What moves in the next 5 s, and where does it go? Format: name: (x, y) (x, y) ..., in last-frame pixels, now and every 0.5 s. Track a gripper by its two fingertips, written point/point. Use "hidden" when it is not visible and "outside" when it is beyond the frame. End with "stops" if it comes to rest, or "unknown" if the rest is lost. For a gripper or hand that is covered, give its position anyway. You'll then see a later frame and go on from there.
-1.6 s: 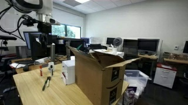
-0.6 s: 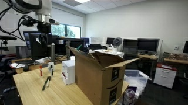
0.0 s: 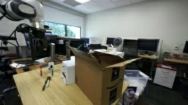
gripper: (44, 54)/(38, 53) (39, 58)/(31, 57) (34, 60)/(25, 59) (34, 60)/(25, 59) (34, 60)/(25, 60) (37, 62)/(29, 62) (40, 65)/(33, 64) (41, 66)/(34, 66) (42, 68)/(36, 67) (44, 69)/(38, 67) (44, 70)/(40, 68)

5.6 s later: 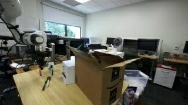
red and white marker: (40, 71) (38, 71) (34, 67) (39, 64) (44, 60) (48, 57) (50, 57) (51, 58) (51, 61) (52, 65) (52, 65)
gripper: (42, 70)/(41, 69) (40, 70)/(39, 70) (37, 67)/(36, 67) (40, 59)/(39, 59) (46, 57)/(45, 57) (49, 55)/(48, 55) (51, 55)/(50, 55) (52, 56)/(51, 56) (52, 58)/(51, 58) (54, 57)/(50, 57) (54, 55)/(49, 55)

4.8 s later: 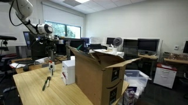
gripper: (54, 55)/(49, 56) (54, 56)/(49, 56) (53, 59)/(48, 59) (52, 63)/(47, 62) (51, 64)/(47, 63) (51, 65)/(47, 64) (51, 66)/(47, 66) (51, 67)/(47, 66) (53, 66)/(48, 65) (53, 67)/(49, 66) (52, 67)/(50, 67)

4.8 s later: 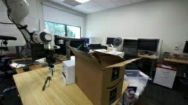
black and white marker: (52, 71) (51, 71) (49, 67) (46, 63) (46, 58) (46, 55) (47, 55) (48, 56) (48, 56) stops
gripper: (53, 67)/(50, 67) (52, 68)/(51, 67) (50, 68)/(49, 67) (47, 60)/(46, 60) (46, 53)/(45, 53) (47, 51)/(46, 51) (48, 52)/(47, 52) (49, 53)/(47, 53) (49, 53)/(48, 53) stops

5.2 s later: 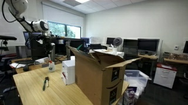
black and white marker: (50, 57) (50, 58) (51, 58) (52, 65) stops
gripper: (50, 54)/(49, 54) (51, 55)/(50, 55) (51, 55)/(50, 55) (52, 56)/(50, 56) (54, 55)/(49, 56) (55, 55)/(50, 55) (53, 58)/(46, 58) (52, 63)/(43, 63) (50, 67)/(40, 68) (50, 68)/(39, 70) (49, 71)/(38, 72)

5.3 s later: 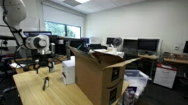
white marker with dark cap: (47, 82) (47, 82) (47, 82) (47, 82) (47, 82) (47, 82) (47, 82) (46, 82) (45, 81) (43, 79) (43, 75)
dark green pen: (44, 85) (44, 85) (44, 85) (44, 85) (44, 85) (44, 85) (44, 85) (44, 85) (43, 86) (40, 86) (40, 87)
gripper: (49, 72)/(38, 74) (51, 73)/(40, 75) (51, 73)/(40, 75) (51, 74)/(41, 77) (51, 75)/(41, 77) (52, 76)/(41, 78) (51, 77)/(43, 79) (48, 78)/(44, 78) (46, 78)/(46, 78) (44, 74)/(44, 74) (46, 65)/(45, 65)

